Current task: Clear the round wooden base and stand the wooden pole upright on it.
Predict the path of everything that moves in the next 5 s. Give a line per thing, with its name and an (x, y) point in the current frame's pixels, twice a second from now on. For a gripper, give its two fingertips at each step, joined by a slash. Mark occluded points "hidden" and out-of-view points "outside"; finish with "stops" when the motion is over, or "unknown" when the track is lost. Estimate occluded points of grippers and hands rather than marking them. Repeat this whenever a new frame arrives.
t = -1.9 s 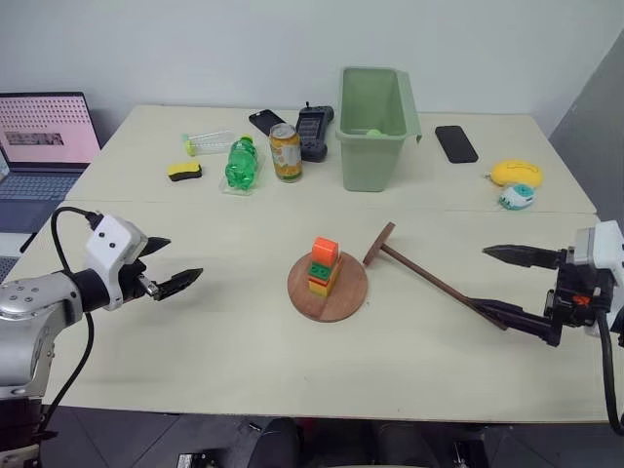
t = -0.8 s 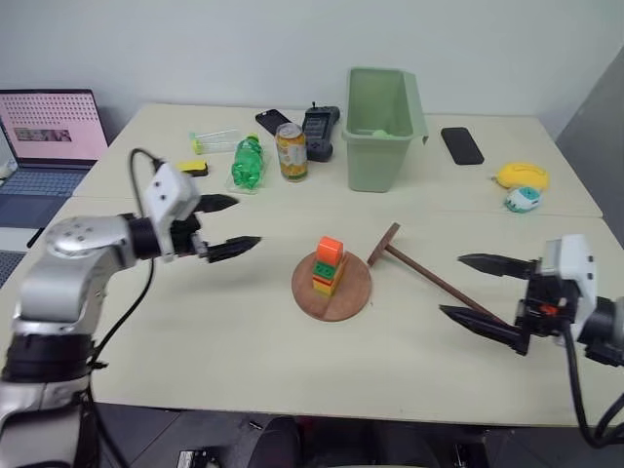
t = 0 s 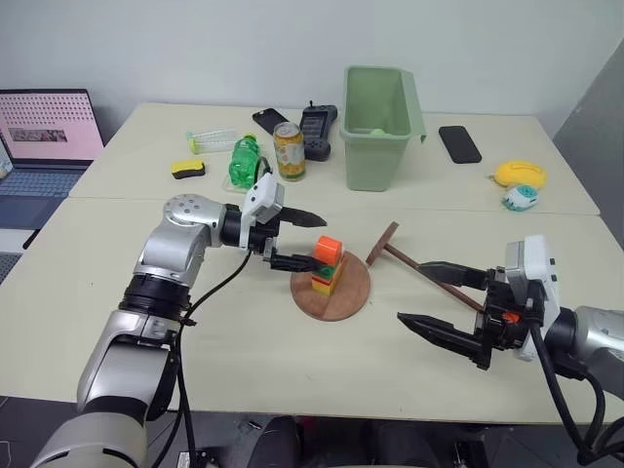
colorful toy block stack: (325, 266) (328, 266) (298, 226) (132, 214) (117, 220) (117, 220) (112, 223) (109, 225) (114, 222) (113, 222) (109, 223)
wooden pole with round top: (422, 270) (422, 270) (422, 270) (422, 270) (422, 270) (422, 270) (422, 270) (422, 270) (422, 270) (416, 255) (383, 177)
left gripper: (328, 224)/(327, 264) (338, 239)/(338, 263) (298, 198)/(307, 220) (117, 202)/(137, 198) (105, 212)/(134, 204) (77, 196)/(126, 198) (207, 220)/(228, 250) (306, 247)/(307, 297) (335, 255)/(334, 310) (330, 257)/(332, 311) (287, 251)/(293, 299)
right gripper: (415, 268)/(397, 314) (417, 278)/(400, 330) (414, 259)/(396, 313) (365, 237)/(356, 293) (357, 241)/(350, 298) (360, 214)/(349, 271) (409, 230)/(389, 276) (429, 243)/(405, 280) (412, 247)/(395, 273) (403, 244)/(395, 255) (380, 185)/(371, 195)

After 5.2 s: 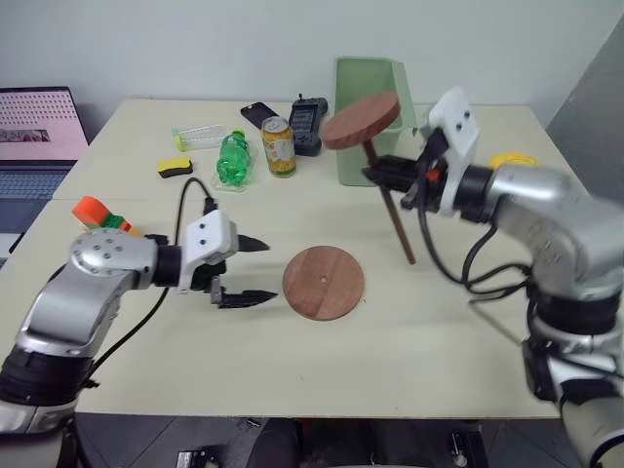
colorful toy block stack: (107, 223) (107, 223) (107, 223) (107, 223) (112, 224) (116, 225) (120, 226) (128, 228) stops
wooden pole with round top: (370, 146) (329, 146) (316, 177) (312, 185) (314, 188) (316, 191) (318, 194) (321, 198) (313, 201) (327, 204) (331, 203)
left gripper: (270, 249)/(278, 294) (255, 264)/(261, 310) (264, 262)/(270, 309) (263, 268)/(269, 314) (263, 267)/(269, 313) (262, 267)/(268, 312) (263, 263)/(269, 309) (264, 263)/(271, 308) (264, 263)/(271, 308) (267, 259)/(275, 304) (269, 253)/(278, 298)
right gripper: (371, 161)/(362, 172) (318, 165)/(311, 174) (308, 193)/(301, 201) (305, 201)/(299, 209) (307, 203)/(301, 211) (308, 205)/(302, 213) (310, 208)/(304, 215) (314, 212)/(308, 219) (308, 214)/(302, 221) (320, 217)/(314, 224) (323, 216)/(316, 223)

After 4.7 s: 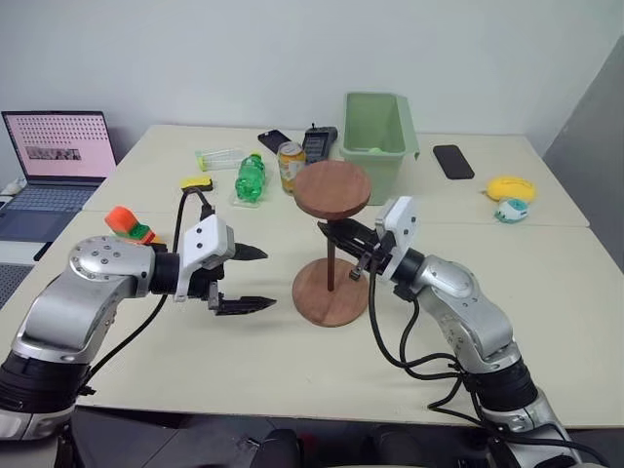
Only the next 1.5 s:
colorful toy block stack: (135, 230) (129, 231) (122, 226) (108, 223)
right gripper: (324, 216)/(317, 223) (322, 216)/(315, 223) (332, 249)/(323, 260) (339, 262)/(324, 284)

